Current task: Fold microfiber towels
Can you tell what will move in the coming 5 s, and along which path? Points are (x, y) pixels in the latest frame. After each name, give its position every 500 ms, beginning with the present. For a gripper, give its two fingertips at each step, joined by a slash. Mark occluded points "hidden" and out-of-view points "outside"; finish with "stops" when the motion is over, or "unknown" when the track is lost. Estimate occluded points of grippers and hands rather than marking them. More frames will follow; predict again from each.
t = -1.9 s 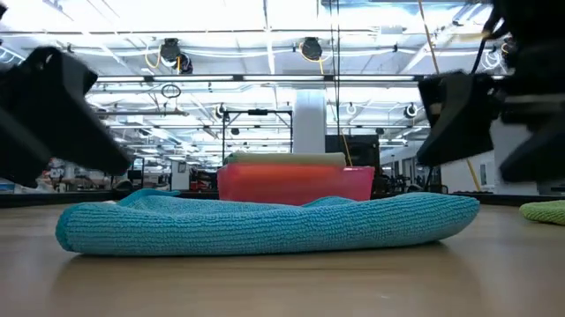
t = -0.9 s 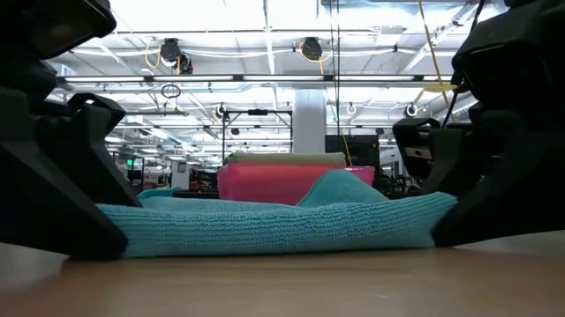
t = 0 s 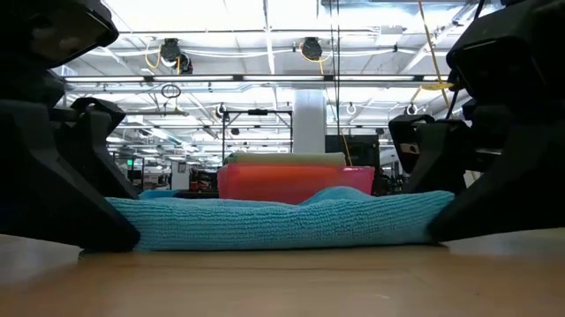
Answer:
blue microfiber towel: (277, 223) (277, 190) (288, 120) (292, 92) (284, 111) (278, 123) (281, 125) (284, 125) (288, 124) (287, 128) (285, 134)
robot's left gripper: (139, 257)/(122, 277) (160, 205)/(158, 207) (239, 57)/(239, 57) (255, 70)/(255, 70) (248, 89)/(249, 89) (242, 105)/(243, 105) (248, 104)/(248, 104) (250, 104)/(250, 103) (252, 104)/(252, 104) (252, 108)/(252, 108) (245, 127)/(247, 127)
robot's right gripper: (433, 232)/(399, 219) (381, 190)/(378, 190) (348, 58)/(348, 58) (337, 55)/(337, 56) (317, 79)/(317, 79) (317, 102)/(317, 103) (320, 110)/(320, 110) (327, 105)/(327, 105) (333, 107)/(333, 107) (328, 109)/(328, 109) (322, 118)/(322, 118)

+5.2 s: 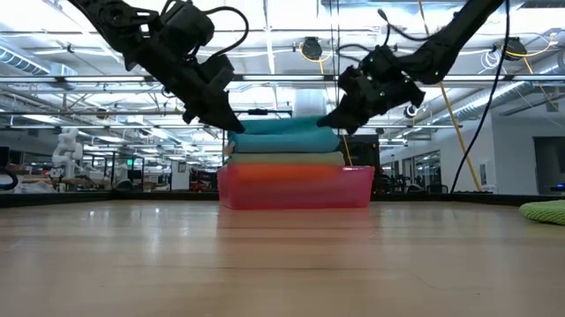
blue microfiber towel: (284, 137) (286, 146) (287, 147) (288, 148) (288, 152) (288, 158) stops
robot's left gripper: (242, 132)/(243, 131) (240, 148)/(244, 147) (238, 150)/(246, 149) (237, 147)/(247, 148) (234, 117)/(245, 119) (260, 134)/(272, 133) (258, 172)/(271, 172) (263, 127)/(275, 124) (279, 160)/(288, 159) (284, 149)/(289, 146) (281, 149)/(288, 147)
robot's right gripper: (319, 124)/(319, 125) (319, 145)/(319, 146) (319, 126)/(321, 128) (297, 131)/(297, 131) (297, 155)/(297, 155) (298, 157)/(298, 157) (303, 168)/(303, 168) stops

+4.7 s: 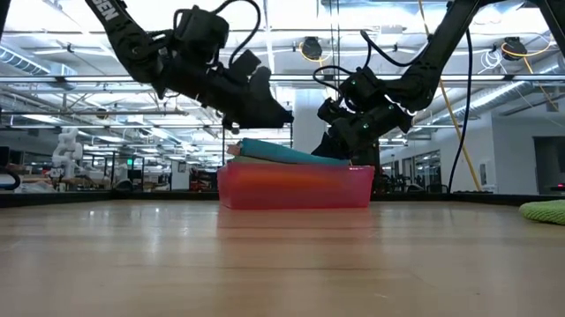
blue microfiber towel: (288, 156) (289, 165) (290, 162) (290, 162) (289, 165) (288, 165) (287, 164) (287, 163) (287, 163) (287, 168) (287, 170)
robot's left gripper: (284, 126)/(293, 121) (283, 166)/(286, 165) (282, 173)/(283, 173) (283, 171)/(285, 171) (284, 171)/(286, 170) (277, 149)/(281, 148) (280, 147)/(285, 145) (280, 160)/(280, 160) (276, 150)/(281, 150) (271, 172)/(272, 172) (270, 179)/(270, 179)
robot's right gripper: (303, 169)/(303, 169) (302, 168)/(302, 168) (302, 142)/(302, 142) (285, 115)/(285, 115) (281, 159)/(281, 159) (285, 171)/(285, 171) (286, 172)/(286, 172) (287, 174)/(287, 174) (288, 175)/(288, 175) (287, 175)/(287, 175) (290, 181)/(290, 181)

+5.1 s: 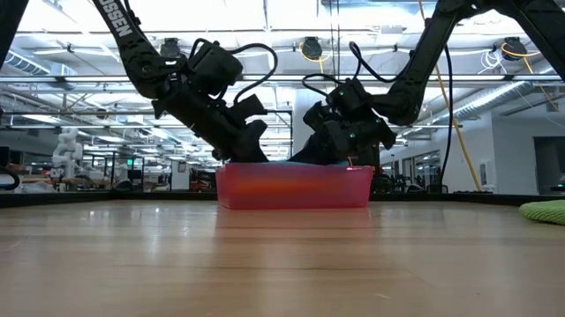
blue microfiber towel: (287, 170) (287, 172) (287, 171) (289, 161) (288, 156) stops
robot's left gripper: (268, 180)/(269, 180) (269, 188)/(269, 188) (272, 178)/(272, 178) (273, 159)/(273, 159) (270, 117)/(270, 117) (268, 87)/(268, 87) (260, 61)/(261, 59) (283, 61)/(284, 59) (275, 67)/(275, 65) (260, 80)/(260, 79) (260, 87)/(261, 86)
robot's right gripper: (291, 183)/(291, 183) (294, 189)/(294, 189) (291, 184)/(291, 184) (286, 159)/(286, 159) (288, 124)/(288, 124) (314, 104)/(314, 104) (389, 99)/(389, 99) outside/(552, 142) outside outside outside

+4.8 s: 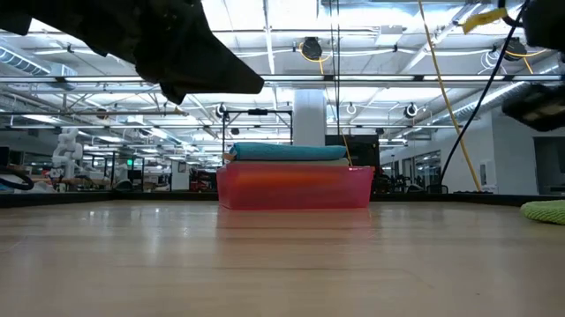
green microfiber towel: (547, 212) (547, 212) (546, 212) (546, 212) (530, 189) (492, 131) (446, 123) (428, 134) (432, 143) stops
robot's left gripper: (261, 85)/(262, 84) (261, 87)/(261, 86) (263, 89)/(264, 87) (263, 89)/(264, 87) (263, 90)/(264, 88) (267, 81)/(267, 79) (276, 54)/(281, 40) (299, 28)/(306, 0) (350, 34)/(359, 8) (360, 22)/(362, 15) (337, 40)/(341, 27)
robot's right gripper: outside outside outside outside outside (518, 16)/(516, 17) outside outside outside outside outside

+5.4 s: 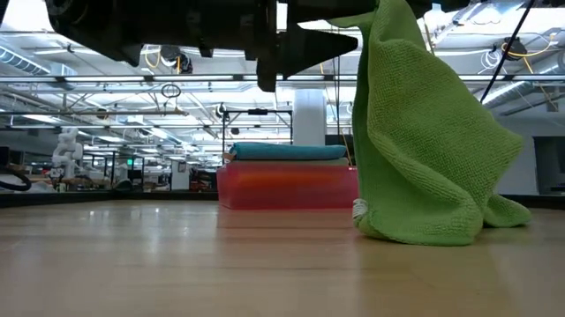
green microfiber towel: (426, 141) (407, 159) (391, 174) (391, 174) (391, 174) (383, 163) (371, 146) (334, 143) (296, 139) (260, 133) (233, 130)
robot's left gripper: (357, 39)/(373, 0) (351, 53)/(353, 51) (330, 98)/(331, 97) (328, 103)/(329, 102) (330, 96)/(333, 93) (322, 58)/(337, 45) (300, 3)/(300, 3) outside outside outside outside
robot's right gripper: outside (380, 34)/(377, 37) (354, 19)/(346, 48) (320, 57)/(313, 72) (316, 65)/(315, 66) (310, 40)/(310, 40) (371, 21)/(360, 34) (389, 59)/(370, 78) (390, 158)/(370, 162) (433, 221)/(408, 222) (369, 151)/(359, 154)

